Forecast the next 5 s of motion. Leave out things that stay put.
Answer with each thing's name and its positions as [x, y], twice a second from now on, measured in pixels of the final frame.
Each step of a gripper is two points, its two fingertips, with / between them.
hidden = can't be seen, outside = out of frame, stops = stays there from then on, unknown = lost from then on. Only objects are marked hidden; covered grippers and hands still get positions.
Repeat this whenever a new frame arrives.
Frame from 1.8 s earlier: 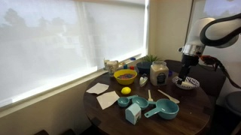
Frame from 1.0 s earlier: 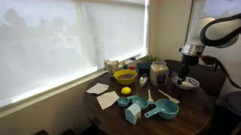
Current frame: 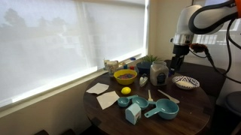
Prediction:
gripper: [177, 71]/[173, 74] [177, 65]/[172, 68] [171, 54]/[167, 57] [162, 57]/[159, 60] [159, 62]/[156, 64] [158, 64]/[156, 65] [158, 66]/[156, 68] [158, 67]/[156, 69] [157, 69]/[157, 69] [157, 68]/[157, 68] [159, 64]/[159, 64]

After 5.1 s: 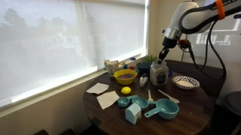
gripper: [160, 64]/[159, 64] [160, 62]/[160, 63] [163, 66]/[161, 67] [165, 65]/[162, 67] [164, 67]/[162, 69] [164, 68]/[162, 70] [163, 66]/[162, 69] [162, 66]/[161, 70] [159, 64]/[158, 68] [158, 65]/[157, 66] [158, 66]/[157, 68]

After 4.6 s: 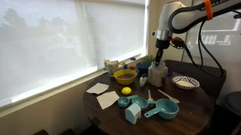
gripper: [157, 65]/[157, 66] [158, 67]/[157, 69] [158, 68]/[157, 70] [158, 69]/[158, 69] [158, 68]/[158, 69] [160, 61]/[159, 62] [161, 56]/[161, 56] [161, 56]/[161, 56] [160, 60]/[160, 60] [165, 70]/[164, 70] [165, 71]/[164, 71]

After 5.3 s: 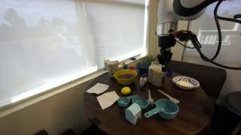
gripper: [165, 71]/[164, 72] [171, 81]/[171, 82] [172, 90]/[172, 91] [177, 98]/[176, 98] [179, 100]/[179, 100] [178, 98]/[178, 98] [177, 97]/[176, 98] [176, 98]/[176, 98] [176, 99]/[176, 99] [178, 98]/[174, 100] [178, 90]/[170, 95]

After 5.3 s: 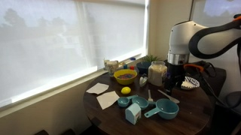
gripper: [178, 89]/[169, 95] [177, 84]/[169, 89] [176, 65]/[168, 69] [171, 57]/[166, 58] [160, 60]/[158, 61] [156, 63]/[153, 64] [155, 66]/[153, 67] [156, 68]/[154, 69] [154, 69]/[154, 69] [155, 68]/[154, 69] [155, 65]/[155, 65]

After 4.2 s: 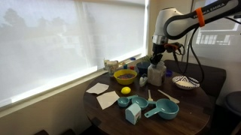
gripper: [154, 69]/[154, 69] [155, 68]/[154, 68] [156, 62]/[155, 62] [158, 59]/[157, 60] [158, 60]/[157, 60] [161, 66]/[161, 66] [170, 81]/[169, 82] [176, 94]/[175, 94] [178, 98]/[177, 99] [174, 98]/[173, 99] [174, 99]/[173, 99]

